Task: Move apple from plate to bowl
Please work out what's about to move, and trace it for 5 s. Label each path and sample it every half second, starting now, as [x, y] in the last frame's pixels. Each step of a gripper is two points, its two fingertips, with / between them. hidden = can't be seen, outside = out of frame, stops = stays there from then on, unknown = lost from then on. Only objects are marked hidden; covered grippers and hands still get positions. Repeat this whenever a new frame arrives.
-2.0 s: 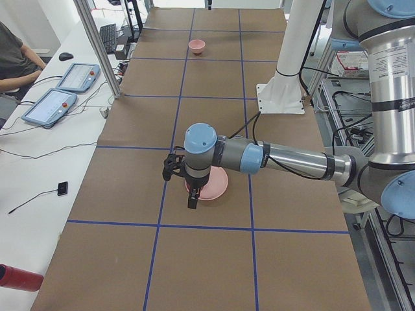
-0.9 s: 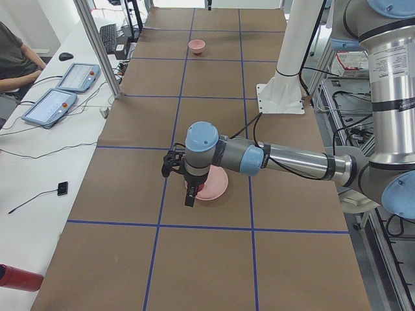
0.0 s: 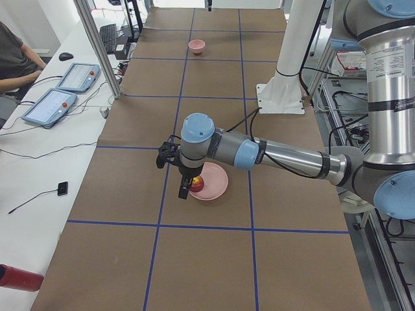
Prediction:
small pink bowl: [196, 46] [196, 46] [196, 46] [196, 46] [196, 46] [197, 46] [198, 46] [192, 56] [185, 71] [177, 85] [179, 90]
robot's right gripper: [210, 11]/[209, 7] [210, 12]/[209, 8] [207, 15]/[206, 11] [201, 33]/[197, 29] [198, 42]/[195, 37] [197, 44]/[195, 40] [197, 43]/[197, 43] [193, 45]/[193, 45] [188, 66]/[188, 65] [182, 82]/[182, 82] [184, 87]/[184, 87]

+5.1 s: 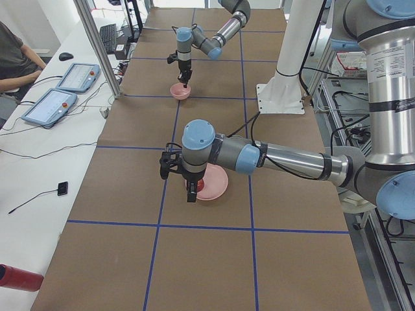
red and yellow apple: [196, 184] [196, 184] [196, 184] [196, 184] [196, 184] [196, 184] [196, 182] [196, 176] [195, 169] [193, 148] [188, 107]
robot's left gripper: [190, 199]/[191, 177] [190, 193]/[192, 172] [193, 183]/[197, 164] [191, 186]/[195, 168] [191, 189]/[193, 172] [192, 188]/[194, 171] [194, 190]/[197, 173] [195, 192]/[197, 175] [193, 187]/[196, 174] [193, 153]/[195, 140] [189, 107]/[192, 97]
robot's right gripper: [185, 88]/[185, 87] [181, 82]/[184, 80] [181, 46]/[187, 42] [192, 36]/[195, 32] [192, 36]/[196, 32] [192, 36]/[196, 32] [192, 37]/[196, 32] [192, 37]/[196, 32] [193, 37]/[196, 33] [193, 38]/[196, 34] [193, 41]/[197, 36]

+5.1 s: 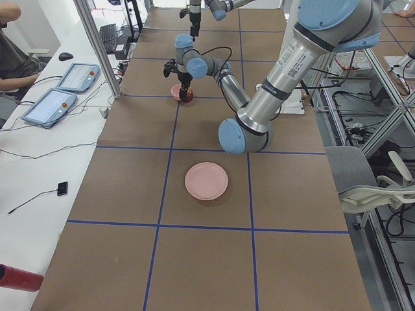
red and yellow apple: [187, 95] [184, 90] [181, 86] [181, 86] [181, 87] stops
robot's left gripper: [184, 101]/[187, 91] [174, 88]/[177, 78] [177, 88]/[179, 79] [181, 92]/[183, 83] [180, 92]/[183, 83] [179, 93]/[182, 83] [179, 98]/[181, 86] [173, 134]/[179, 120] [172, 170]/[183, 154] [170, 191]/[179, 173] [169, 192]/[177, 174]
robot's right gripper: [193, 41]/[197, 37] [193, 42]/[197, 38] [193, 42]/[197, 38] [193, 42]/[197, 38] [193, 42]/[197, 38] [193, 42]/[196, 37] [193, 42]/[196, 37] [189, 34]/[192, 30] [188, 21]/[190, 16] [188, 16]/[189, 10] [187, 13]/[187, 8]

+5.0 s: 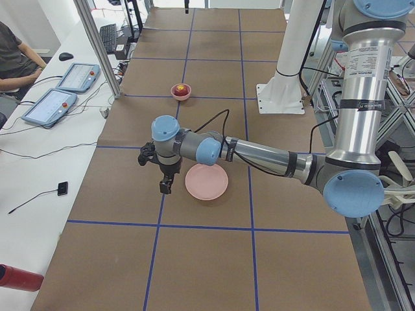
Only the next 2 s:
robot's left gripper: [169, 192]/[177, 174] [172, 183]/[180, 164] [172, 179]/[180, 161] [177, 184]/[183, 165] [177, 187]/[183, 168]

